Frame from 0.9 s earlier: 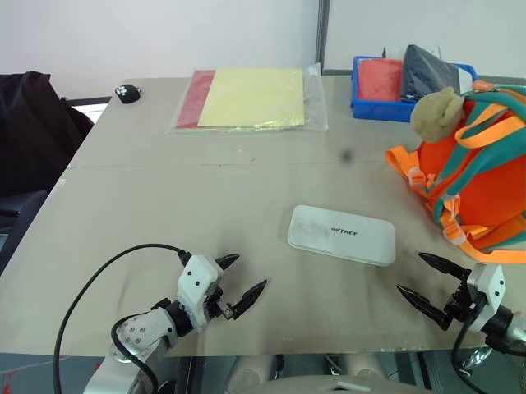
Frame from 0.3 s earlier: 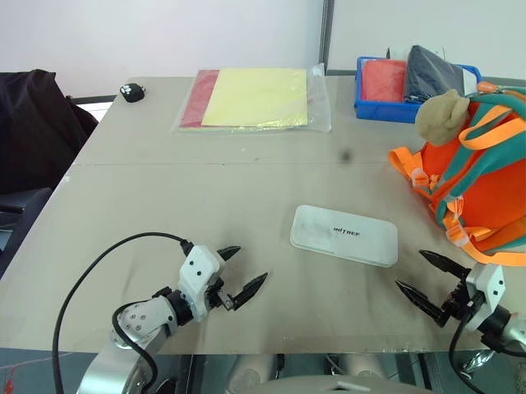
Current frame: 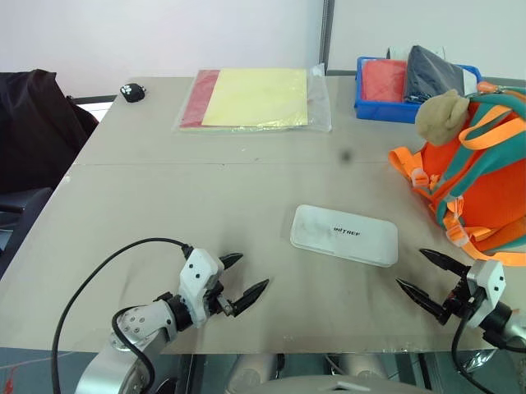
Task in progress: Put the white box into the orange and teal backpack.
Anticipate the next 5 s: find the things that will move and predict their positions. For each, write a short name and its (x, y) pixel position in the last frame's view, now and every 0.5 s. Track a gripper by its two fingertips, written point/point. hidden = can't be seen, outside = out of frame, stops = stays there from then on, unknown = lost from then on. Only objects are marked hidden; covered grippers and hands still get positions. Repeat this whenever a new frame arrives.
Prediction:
white box: (344, 236) (344, 236) (316, 227) (316, 231) (315, 234) (308, 239) (286, 198) (265, 151) (256, 149) (217, 150) (226, 179)
orange and teal backpack: (482, 170) (482, 170) (481, 167) (480, 166) (479, 165) (478, 164) (478, 164) (474, 159) (470, 154) (417, 159) (380, 190)
beige plush zipper charm: (441, 117) (441, 117) (438, 113) (435, 113) (432, 113) (431, 113) (431, 113) (422, 110) (417, 107) (336, 136) (335, 221)
left gripper: (243, 254)/(270, 279) (239, 225)/(261, 252) (261, 209)/(268, 240) (269, 216)/(271, 240) (277, 224)/(275, 239) (288, 236)/(285, 243) (273, 203)/(271, 208) (246, 164)/(243, 169) (239, 160)/(235, 165) (208, 160)/(205, 166) (213, 190)/(210, 195)
right gripper: (396, 278)/(419, 250) (412, 254)/(415, 249) (367, 223)/(367, 219) (365, 226)/(366, 222) (363, 228)/(365, 224) (357, 230)/(358, 226) (360, 225)/(371, 213) (398, 182)/(440, 174) (410, 146)/(440, 146) (332, 175)/(349, 168) (369, 238)/(374, 234)

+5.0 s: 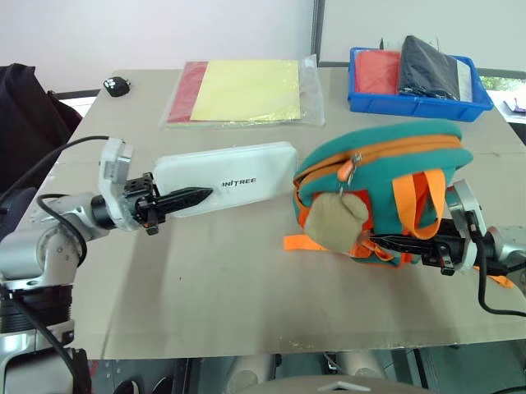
white box: (226, 179) (223, 154) (266, 161) (300, 161) hidden hidden hidden hidden hidden hidden hidden
orange and teal backpack: (380, 190) (377, 180) (385, 172) (389, 176) (390, 175) (388, 175) (376, 176) (367, 176) (367, 178) (366, 176) (360, 175)
beige plush zipper charm: (335, 221) (319, 204) (322, 191) (326, 198) (322, 190) (306, 185) (304, 189) (305, 193) (307, 191) (302, 174) (286, 185)
left gripper: (213, 190)/(210, 195) (205, 170)/(203, 174) (248, 175)/(245, 170) (286, 173)/(284, 169) (343, 171)/(341, 166) (350, 164)/(346, 150) (294, 144)/(288, 129) (253, 155)/(255, 141) (308, 210)/(298, 192) (305, 187)/(298, 182) (290, 197)/(281, 188)
right gripper: (369, 238)/(374, 234) (352, 227)/(357, 224) (348, 218)/(353, 215) (347, 220)/(352, 216) (344, 221)/(348, 218) (335, 219)/(340, 216) (331, 218)/(335, 215) (329, 218)/(334, 215) stops

